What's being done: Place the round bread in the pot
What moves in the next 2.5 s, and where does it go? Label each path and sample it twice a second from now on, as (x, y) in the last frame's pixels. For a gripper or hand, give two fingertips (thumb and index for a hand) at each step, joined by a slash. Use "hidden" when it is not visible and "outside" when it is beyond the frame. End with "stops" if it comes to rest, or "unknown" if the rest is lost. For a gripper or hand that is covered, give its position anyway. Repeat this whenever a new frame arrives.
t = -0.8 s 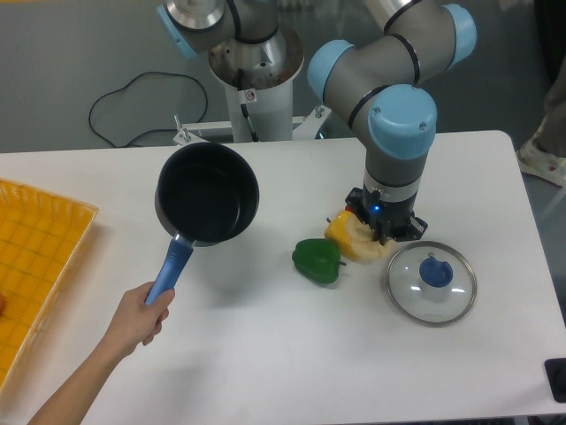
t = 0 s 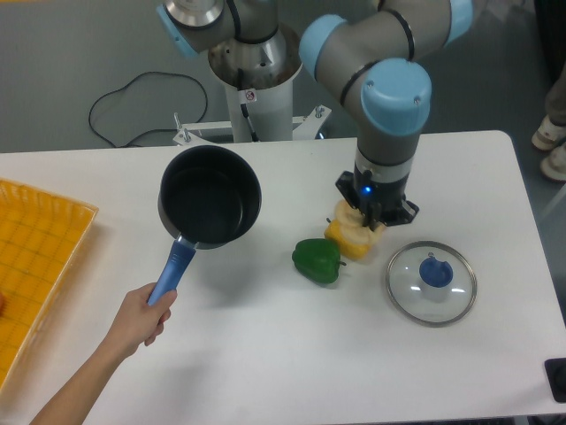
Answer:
round bread: (359, 223) (298, 200) (274, 204) (262, 216) (253, 226) (256, 229)
black pot with blue handle: (207, 205) (213, 208) (217, 211) (220, 214) (224, 218) (227, 222)
robot gripper: (371, 228)/(377, 218) (308, 205)/(314, 195) (271, 202)/(281, 189) (241, 204)/(255, 189) (221, 205)/(238, 187) (233, 201)/(249, 183)
human hand: (176, 292)/(170, 313) (182, 295)/(176, 316) (185, 297)/(178, 318) (187, 299)/(180, 320) (189, 302)/(182, 322) (192, 304)/(185, 325)

